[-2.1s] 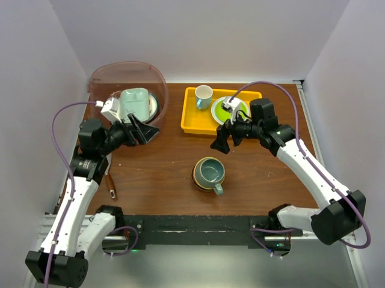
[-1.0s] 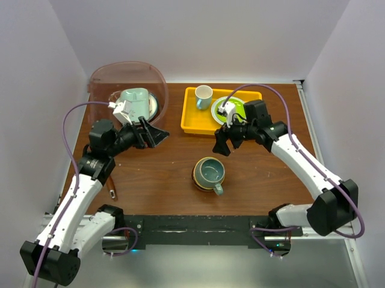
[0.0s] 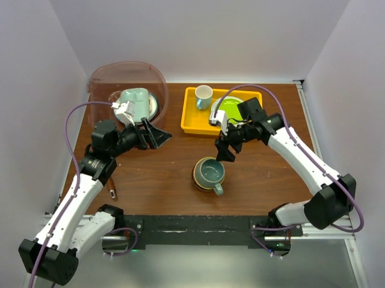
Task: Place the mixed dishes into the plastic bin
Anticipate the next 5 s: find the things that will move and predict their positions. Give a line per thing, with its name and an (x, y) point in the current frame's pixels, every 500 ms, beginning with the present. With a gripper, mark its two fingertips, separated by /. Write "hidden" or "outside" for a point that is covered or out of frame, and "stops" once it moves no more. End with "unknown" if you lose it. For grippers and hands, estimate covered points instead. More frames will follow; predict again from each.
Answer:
grey-green ceramic mug: (211, 174) (211, 174) (211, 174) (211, 174) (211, 174) (211, 175) (212, 174) (212, 162) (209, 149) (208, 139) (210, 131)
robot's left gripper: (157, 134)/(171, 134) (157, 134)/(171, 134) (157, 134)/(171, 135) (156, 134)/(171, 135) (154, 135)/(169, 136) (154, 136)/(169, 136) (151, 131)/(167, 132) (148, 126)/(164, 128) (149, 124)/(165, 125) (156, 126)/(173, 127) (169, 130)/(188, 138)
robot's right gripper: (217, 159)/(221, 145) (218, 165)/(221, 148) (219, 167)/(218, 148) (212, 165)/(209, 147) (209, 161)/(208, 153) (208, 159)/(208, 158) (211, 156)/(211, 156) (214, 145)/(214, 145) (213, 133)/(213, 133) (216, 125)/(216, 124) (220, 120)/(220, 120)

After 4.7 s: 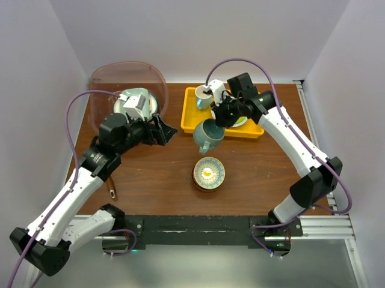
grey-green ceramic mug: (209, 134) (211, 127) hidden (211, 127) (211, 126) (206, 127) (202, 129) (192, 126) (170, 108) (140, 93) (128, 94)
robot's left gripper: (158, 127)/(176, 130) (182, 132)/(200, 145) (199, 128)/(210, 138) (199, 132)/(206, 142) (199, 132)/(202, 136) (190, 132)/(193, 136) (188, 134)/(192, 137) (180, 132)/(183, 135) (159, 115)/(163, 118) (128, 102)/(133, 103) (121, 105)/(125, 106)
robot's right gripper: (218, 123)/(218, 122) (222, 119)/(223, 118) (223, 120)/(224, 120) (223, 120)/(223, 119) (222, 120)/(223, 120) (213, 122)/(217, 120) (207, 126)/(215, 119) (206, 122)/(216, 110) (215, 121)/(224, 107) (218, 126)/(226, 113) (219, 128)/(228, 115)

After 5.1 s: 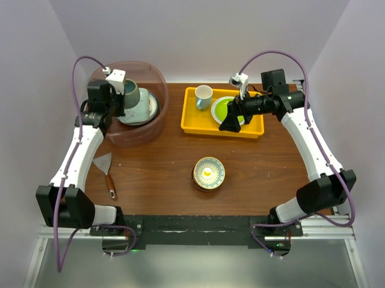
robot's left gripper: (118, 104)/(123, 105) (118, 102)/(123, 102) (124, 97)/(128, 97) (125, 98)/(129, 98) (121, 90)/(131, 90) (112, 81)/(130, 81) (104, 81)/(127, 79) (115, 103)/(135, 101) (128, 122)/(144, 120) (136, 124)/(150, 123) (138, 126)/(152, 125)
robot's right gripper: (220, 128)/(228, 115) (220, 129)/(228, 116) (220, 129)/(229, 117) (220, 129)/(229, 116) (220, 129)/(229, 117) (220, 130)/(229, 117) (223, 139)/(228, 123) (229, 162)/(227, 143) (228, 168)/(225, 148) (223, 170)/(222, 148) (222, 168)/(222, 146)

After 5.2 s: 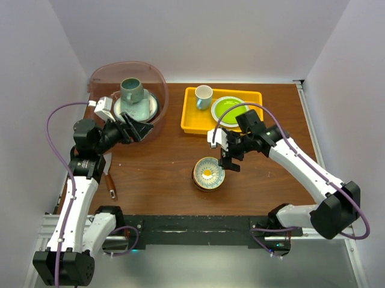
robot's right gripper: (222, 168)/(222, 147) (221, 170)/(219, 148) (219, 171)/(216, 149) (217, 171)/(213, 149) (216, 171)/(212, 149) (216, 172)/(211, 151) (215, 173)/(210, 151) stops

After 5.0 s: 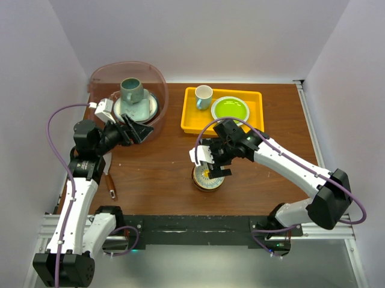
patterned bowl with yellow centre: (209, 173) (209, 173) (209, 173) (209, 173) (209, 173) (209, 173) (209, 171) (208, 168) (206, 162) (205, 155) (205, 153)
robot's left gripper: (138, 129)/(152, 128) (138, 129)/(152, 128) (138, 130)/(152, 129) (138, 131)/(152, 130) (138, 131)/(152, 130) (138, 131)/(152, 130) (138, 131)/(152, 130) (142, 131)/(155, 132) (164, 140)/(177, 144) (174, 145)/(188, 151) (180, 152)/(196, 159)
robot's right gripper: (214, 174)/(208, 152) (214, 175)/(207, 153) (212, 175)/(205, 154) (206, 166)/(203, 150) (206, 159)/(205, 154) (208, 158)/(207, 157) (208, 158)/(208, 157) (208, 154)/(208, 154) (210, 148)/(210, 147) (211, 141)/(211, 141) (211, 140)/(211, 139)

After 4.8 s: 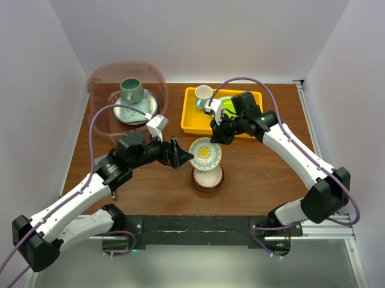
patterned bowl with yellow centre: (205, 154) (205, 153) (205, 152) (205, 152) (204, 151) (203, 151) (201, 151) (192, 148) (184, 142) (174, 129) (158, 108)
robot's left gripper: (178, 148)/(193, 155) (183, 152)/(200, 160) (186, 154)/(204, 162) (187, 154)/(205, 163) (187, 154)/(204, 162) (186, 152)/(197, 155) (189, 150)/(189, 150) (180, 147)/(180, 147) (172, 142)/(172, 142) (162, 131)/(162, 131) (149, 109)/(149, 109)
robot's right gripper: (211, 141)/(211, 140) (211, 139)/(212, 139) (211, 139)/(212, 139) (212, 139)/(212, 139) (212, 138)/(212, 138) (210, 139)/(210, 139) (210, 141)/(210, 140) (206, 148)/(210, 135) (209, 149)/(213, 133) stops

